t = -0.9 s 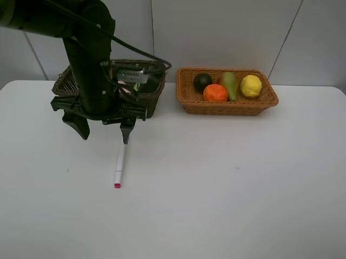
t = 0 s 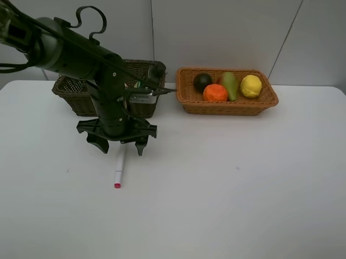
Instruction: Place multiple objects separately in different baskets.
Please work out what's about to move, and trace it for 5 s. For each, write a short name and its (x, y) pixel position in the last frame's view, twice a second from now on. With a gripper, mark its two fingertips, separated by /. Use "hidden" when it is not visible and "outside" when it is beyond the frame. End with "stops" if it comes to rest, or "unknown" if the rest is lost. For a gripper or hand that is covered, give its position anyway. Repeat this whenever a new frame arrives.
white marker with red ends: (121, 161) (121, 161) (121, 161) (122, 161) (124, 161) (125, 161) (124, 159) (111, 141) (87, 105) (80, 55) (101, 57)
black robot gripper: (105, 153)/(140, 155) (107, 156)/(141, 158) (108, 158)/(141, 160) (113, 157)/(140, 159) (120, 158)/(133, 159) (122, 158)/(132, 159) (121, 156)/(130, 156) (108, 138)/(118, 140) (84, 100)/(94, 102) (79, 52)/(87, 57) (101, 55)/(104, 60)

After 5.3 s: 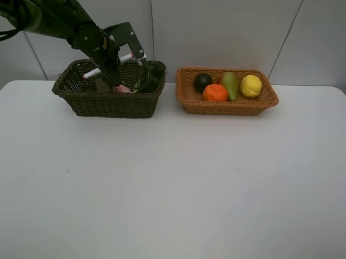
white marker with red ends: (108, 66) (108, 64) (112, 89) stops
black robot gripper: (108, 64)/(111, 70) (108, 62)/(111, 69) (125, 67)/(117, 77) (122, 59)/(114, 69) (102, 43)/(94, 58) (48, 59)/(39, 80) outside outside outside outside outside

